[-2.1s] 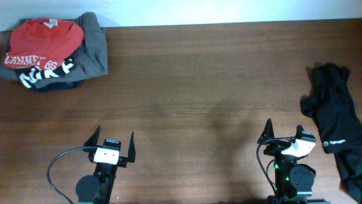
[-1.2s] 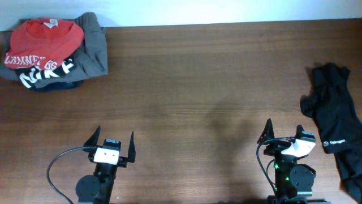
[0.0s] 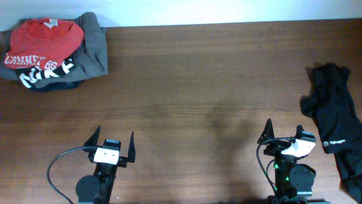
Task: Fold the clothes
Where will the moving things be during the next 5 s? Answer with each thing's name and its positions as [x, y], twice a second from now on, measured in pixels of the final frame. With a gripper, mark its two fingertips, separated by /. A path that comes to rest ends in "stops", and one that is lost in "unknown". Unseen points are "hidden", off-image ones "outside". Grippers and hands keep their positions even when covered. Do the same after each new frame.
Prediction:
robot's right gripper: [270, 120]/[298, 126] [270, 120]/[298, 126] [267, 120]/[295, 125] [253, 122]/[276, 122] [253, 123]/[273, 116] [276, 96]/[305, 104] [339, 100]/outside outside [359, 129]/outside [354, 131]/outside [356, 133]/outside

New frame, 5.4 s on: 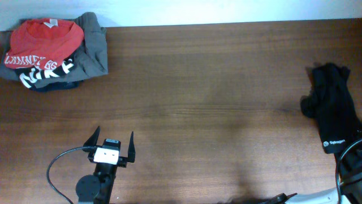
black t-shirt: [338, 122] [338, 122] [338, 120] [326, 111] [264, 99] [242, 99] [229, 100] [224, 101] stops
robot's right gripper: [355, 133]/outside [359, 139]/[360, 141] [347, 116]/[347, 117] [279, 84]/[279, 84] [205, 76]/[205, 76] [181, 82]/[182, 82] [160, 93]/[161, 92] [158, 94]/[161, 93] [157, 92]/[170, 88] [158, 90]/[176, 86] [164, 93]/[181, 90]

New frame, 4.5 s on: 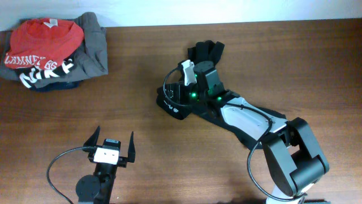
black t-shirt: [222, 101] [222, 101] [222, 101] [222, 101] [222, 101] [217, 100] [209, 97] stops
robot's right gripper: [158, 90]/[177, 85] [163, 94]/[180, 90] [157, 101]/[176, 92] [158, 102]/[177, 92] [165, 100]/[172, 97] [165, 87]/[165, 87] [162, 58]/[162, 58] [179, 42]/[179, 42] [238, 32]/[262, 34] [235, 47]/[263, 50] [215, 82]/[241, 85]

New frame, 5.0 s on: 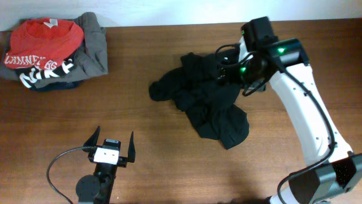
robot's left gripper: [98, 128]/[129, 132] [98, 128]/[129, 132] [98, 128]/[129, 131] [90, 120]/[125, 124] [111, 78]/[141, 91] [134, 67]/[157, 72] [126, 80]/[150, 72] [142, 84]/[163, 76] [140, 88]/[160, 79] [140, 95]/[160, 86] [141, 99]/[160, 90]
robot's right gripper: [215, 82]/[241, 85] [192, 97]/[219, 104] [185, 112]/[208, 121] [186, 114]/[210, 124] [187, 113]/[211, 122] stops

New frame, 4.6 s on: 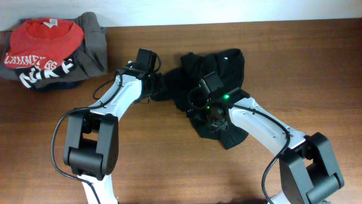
black t-shirt: [207, 95] [207, 95] [206, 95] [196, 95] [181, 95] [175, 95] stops
robot's left gripper: [140, 95]/[160, 86] [142, 99]/[159, 91] [149, 94]/[149, 94] [119, 92]/[119, 92] [99, 97]/[99, 97] [89, 102]/[89, 102] stops
robot's right gripper: [189, 113]/[212, 122] [189, 113]/[213, 122] [190, 113]/[213, 122] [190, 114]/[213, 123] [185, 117]/[208, 126] [188, 117]/[211, 127] [201, 109]/[223, 117] [187, 121]/[211, 120] [200, 121]/[206, 121] [200, 114]/[210, 113] [192, 119]/[204, 117]

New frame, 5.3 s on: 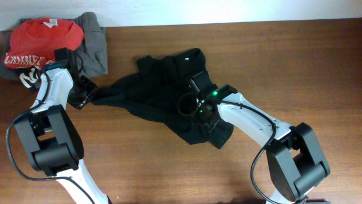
black t-shirt: [174, 96] [174, 96] [173, 95] [177, 92] [180, 91] [180, 92] [179, 92] [179, 92] [179, 92] [186, 96] [192, 102]
robot's left gripper: [89, 102]/[89, 102] [89, 102]/[89, 102] [89, 101]/[89, 101] [88, 101]/[88, 101] [88, 88]/[108, 76] [90, 88]/[112, 76] stops
robot's right gripper: [192, 121]/[205, 119] [199, 122]/[199, 122] [219, 92]/[219, 92] [245, 74]/[268, 81] [236, 86]/[262, 94] [215, 113]/[236, 127] [215, 111]/[232, 127] [214, 116]/[226, 127] [220, 124]/[220, 124] [235, 132]/[235, 132] [243, 156]/[243, 156]

